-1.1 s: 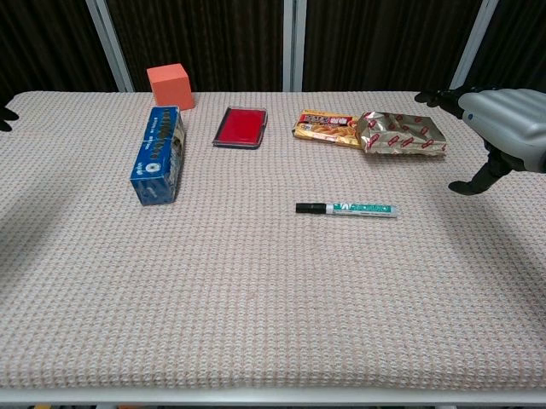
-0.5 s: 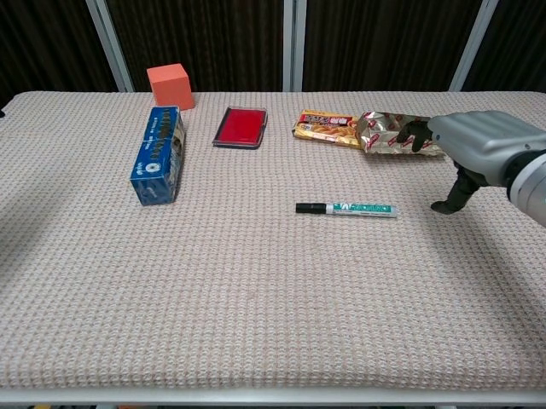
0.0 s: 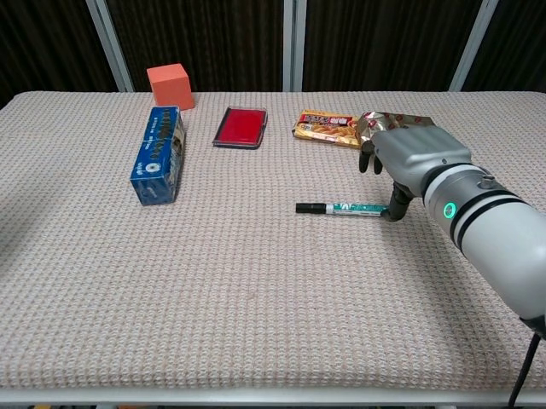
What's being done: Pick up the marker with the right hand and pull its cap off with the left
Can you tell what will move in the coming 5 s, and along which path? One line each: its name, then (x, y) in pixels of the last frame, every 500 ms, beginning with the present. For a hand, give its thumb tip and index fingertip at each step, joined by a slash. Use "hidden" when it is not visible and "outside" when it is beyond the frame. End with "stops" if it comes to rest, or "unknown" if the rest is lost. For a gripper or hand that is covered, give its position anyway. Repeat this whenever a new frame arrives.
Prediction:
green and white marker: (350, 210) (350, 210) (350, 210) (351, 210) (353, 207) (342, 177) (310, 128) (273, 115) (261, 125) (254, 133) (251, 135)
black marker cap: (311, 208) (311, 208) (311, 208) (312, 210) (316, 211) (302, 178) (268, 128) (232, 119) (220, 128) (213, 136) (210, 137)
left robot hand: outside (0, 179)/(6, 131) (0, 183)/(3, 137) (0, 187)/(5, 141) (0, 190)/(5, 143) (4, 187)/(16, 124) (31, 172)/(55, 85) (122, 131)/(136, 73) (169, 150)/(177, 103) (190, 153)/(193, 113) (205, 156)/(203, 122)
right robot hand: (383, 214)/(363, 170) (373, 219)/(357, 187) (367, 219)/(352, 197) (368, 218)/(356, 204) (370, 214)/(358, 200) (359, 185)/(347, 170) (329, 137)/(317, 121) (293, 126)/(281, 108) (281, 136)/(269, 117) (274, 143)/(262, 126) (271, 145)/(259, 128)

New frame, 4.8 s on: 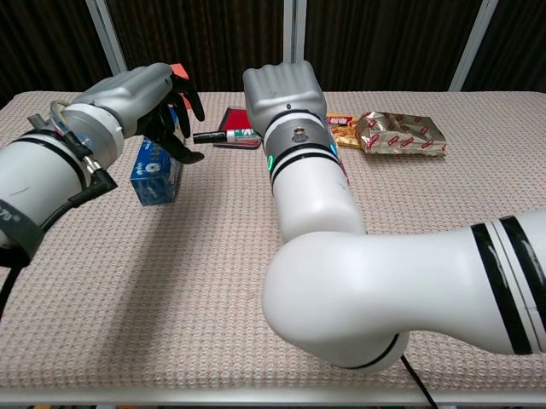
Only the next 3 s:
green and white marker: (251, 135) (251, 135) (249, 138) (249, 137) (300, 125) (344, 174) (340, 195)
black marker cap: (210, 137) (210, 138) (208, 140) (208, 138) (179, 135) (142, 194) (165, 228)
left robot hand: (202, 156)/(202, 119) (207, 155)/(203, 125) (205, 152)/(199, 130) (205, 147)/(199, 132) (173, 146)/(169, 130) (138, 204)/(134, 189) (134, 210)/(133, 164)
right robot hand: (270, 145)/(258, 128) (271, 145)/(259, 128) (269, 148)/(257, 130) (269, 147)/(257, 130) (311, 138)/(299, 118) (359, 183)/(346, 167) (353, 212)/(329, 142)

